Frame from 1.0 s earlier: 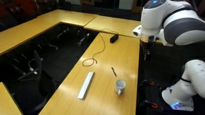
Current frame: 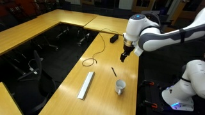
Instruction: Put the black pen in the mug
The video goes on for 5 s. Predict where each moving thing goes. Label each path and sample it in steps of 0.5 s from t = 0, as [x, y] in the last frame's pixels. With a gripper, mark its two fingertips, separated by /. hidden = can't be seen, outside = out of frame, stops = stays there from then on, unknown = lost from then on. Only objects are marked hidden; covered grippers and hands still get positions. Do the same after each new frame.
black pen: [114, 72] [114, 72] [114, 72] [114, 72] [114, 72] [114, 72] [114, 72] [113, 71] [113, 71] hidden [110, 54]
gripper: [128, 55]/[123, 61] [119, 58]/[113, 61] [119, 58]/[112, 61] [117, 62]/[110, 64] [117, 65]/[110, 68] [117, 68]/[111, 70] [117, 72]/[112, 73] [114, 72]/[113, 72] [113, 69]/[112, 69] [112, 62]/[111, 62] [110, 57]/[109, 57]

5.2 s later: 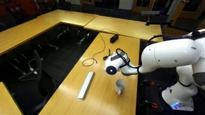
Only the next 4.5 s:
black pen: [110, 54] [110, 54] [111, 55] [114, 61] [117, 67] [119, 73] [120, 77] [122, 79] hidden hidden
gripper: [110, 56]/[109, 56] [110, 55]/[109, 55] [110, 55]/[109, 55] [114, 60]/[113, 60] [115, 68]/[114, 68] [119, 73]/[117, 73] [121, 78]/[120, 78] [122, 80]/[121, 80] [123, 80]/[119, 80] [122, 79]/[112, 80]

